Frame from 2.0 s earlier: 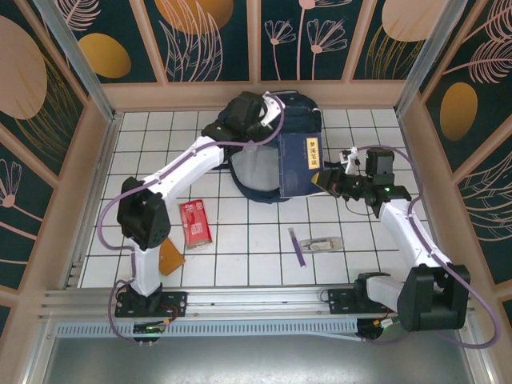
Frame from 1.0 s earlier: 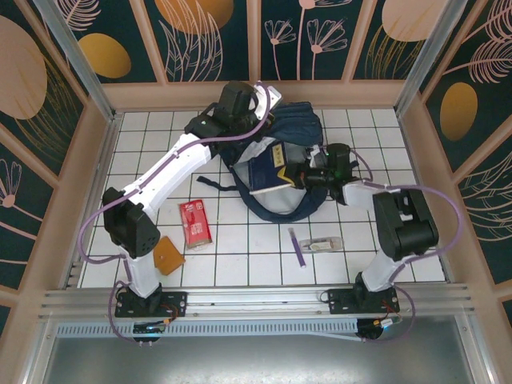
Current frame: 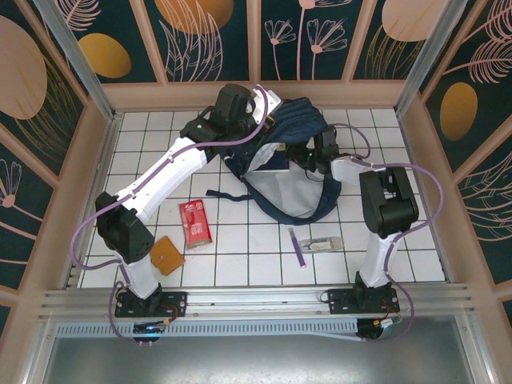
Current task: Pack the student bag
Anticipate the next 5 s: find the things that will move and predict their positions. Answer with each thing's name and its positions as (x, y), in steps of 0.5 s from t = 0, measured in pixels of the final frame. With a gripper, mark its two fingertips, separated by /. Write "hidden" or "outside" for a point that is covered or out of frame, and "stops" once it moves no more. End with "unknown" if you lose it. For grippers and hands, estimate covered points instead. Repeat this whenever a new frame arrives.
navy blue backpack: (282, 159) (277, 163) (276, 164) (277, 162) (275, 162) (276, 161) (276, 156) (272, 154) (264, 155) stops
robot's left gripper: (268, 118)/(268, 118) (268, 118)/(268, 118) (269, 119)/(269, 119) (270, 122)/(270, 122) (275, 127)/(276, 128) (247, 120)/(261, 130) (241, 149)/(252, 156) (240, 181)/(248, 192) (234, 180)/(237, 198) (238, 185)/(239, 204) (242, 190)/(243, 210)
robot's right gripper: (287, 154)/(292, 157) (272, 176)/(275, 176) (282, 168)/(282, 168) (293, 150)/(294, 150) (302, 176)/(307, 178) (308, 194)/(312, 195) (306, 189)/(308, 189) (310, 155)/(312, 155) (312, 166)/(317, 167) (278, 194)/(284, 196) (275, 193)/(280, 194)

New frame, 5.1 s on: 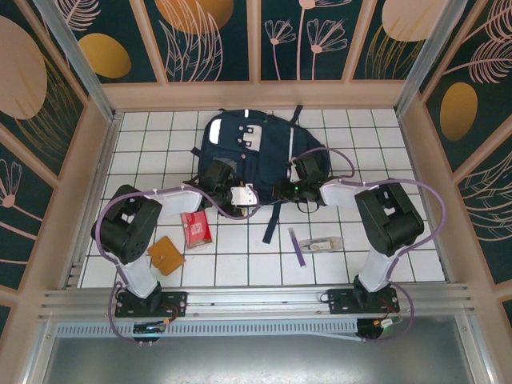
robot's left gripper: (242, 190)/(243, 210) (244, 188)/(244, 188) (249, 188)/(249, 188) (251, 189)/(251, 189) (240, 185)/(240, 185) (204, 132)/(219, 145) (205, 175)/(222, 170) (213, 185)/(227, 176) (215, 170)/(215, 170) (217, 157)/(217, 157) (189, 160)/(204, 157)
robot's right gripper: (275, 193)/(280, 194) (272, 189)/(279, 190) (265, 197)/(274, 198) (272, 194)/(272, 194) (307, 193)/(307, 193) (271, 197)/(271, 197) (234, 199)/(234, 199) (232, 202)/(232, 202) (245, 201)/(245, 201) (274, 197)/(274, 197) (226, 200)/(226, 200)

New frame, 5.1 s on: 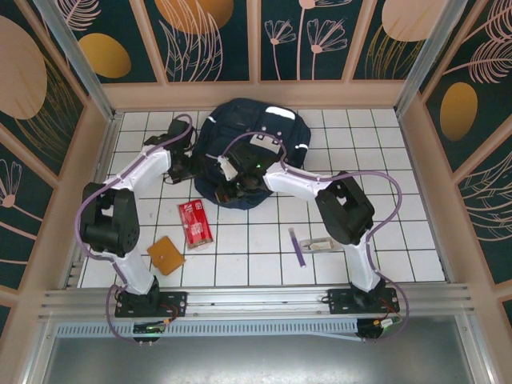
navy blue backpack: (252, 153) (249, 154) (252, 154) (258, 154) (257, 158) (256, 159) (261, 159) stops
robot's left gripper: (185, 178)/(202, 173) (196, 187)/(197, 186) (194, 181)/(194, 181) (197, 159)/(207, 158) (198, 186)/(212, 180) (210, 185)/(210, 185) (213, 184)/(213, 184) (227, 184)/(227, 184) (232, 167)/(246, 173) (259, 180)/(270, 194) (261, 179)/(261, 179)
robot's right gripper: (219, 199)/(219, 199) (211, 202)/(211, 202) (265, 204)/(265, 204) (272, 205)/(272, 205) (250, 207)/(250, 207) (246, 209)/(246, 209) (283, 207)/(283, 207) (296, 193)/(301, 193) (311, 170)/(323, 171) (332, 164)/(345, 167) (315, 171)/(327, 171)

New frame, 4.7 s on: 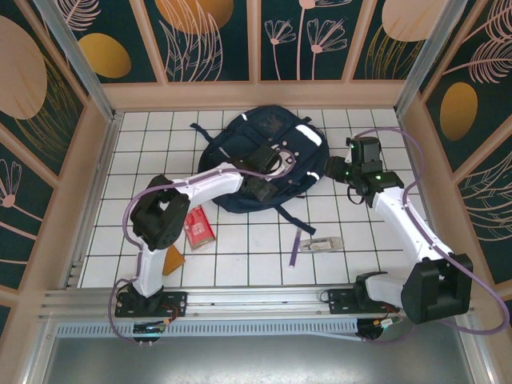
navy blue backpack: (264, 160) (263, 158) (266, 161) (268, 163) (270, 165) (272, 166) (273, 167) stops
robot's left gripper: (256, 178)/(267, 190) (264, 176)/(264, 176) (274, 165)/(274, 165) (276, 167)/(276, 167) (279, 167)/(279, 167) (283, 168)/(283, 168) (283, 168)/(283, 168) (286, 168)/(286, 168) stops
robot's right gripper: (330, 165)/(343, 168) (304, 180)/(313, 176) (296, 178)/(300, 174) (298, 180)/(298, 180) (308, 182)/(312, 175) (306, 175)/(309, 170) (306, 177)/(309, 172) (307, 178)/(313, 170) (311, 172)/(311, 172) (300, 180)/(300, 180) (259, 210)/(259, 209)

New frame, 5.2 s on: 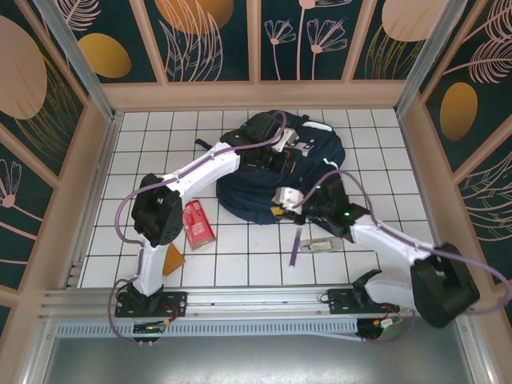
navy blue backpack: (278, 166) (279, 168) (279, 170) (273, 169) (266, 166) (265, 166) (266, 166) (272, 165) (281, 167) (288, 168) (297, 169)
robot's left gripper: (291, 167)/(291, 167) (291, 169)/(291, 169) (292, 172)/(292, 172) (282, 168)/(282, 168) (243, 180)/(254, 181) (263, 187)/(275, 186) (261, 186)/(262, 186) (248, 187)/(248, 187) (244, 187)/(244, 187) (254, 188)/(254, 188) (245, 183)/(245, 183)
robot's right gripper: (272, 209)/(273, 202) (306, 183)/(310, 171) (307, 179)/(309, 167) (297, 176)/(297, 176) (279, 178)/(279, 178) (275, 179)/(275, 179) (271, 182)/(271, 182) (278, 184)/(278, 184) (282, 192)/(284, 179) (264, 186)/(264, 186) (280, 201)/(282, 190)

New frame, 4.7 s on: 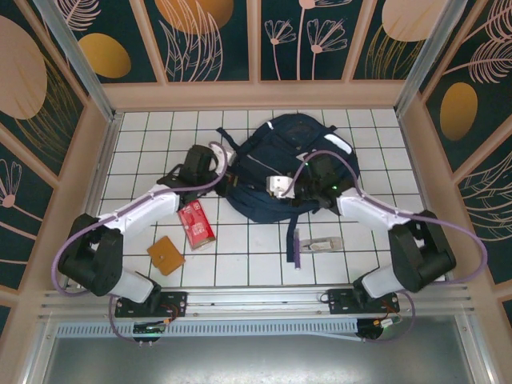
navy blue backpack: (290, 168) (302, 170) (302, 170) (300, 169) (297, 172) stops
robot's left gripper: (233, 178)/(233, 178) (258, 193)/(263, 199) (250, 193)/(254, 203) (259, 178)/(262, 189) (262, 185)/(263, 192) (254, 191)/(256, 197) (256, 192)/(259, 199) (259, 186)/(263, 197) (263, 191)/(265, 198) (266, 192)/(267, 200) (266, 193)/(266, 193)
robot's right gripper: (270, 191)/(270, 190) (276, 203)/(277, 190) (277, 202)/(277, 202) (278, 183)/(278, 183) (276, 188)/(276, 188) (277, 189)/(277, 189) (277, 188)/(277, 188) (278, 189)/(278, 189) (275, 196)/(275, 196) stops

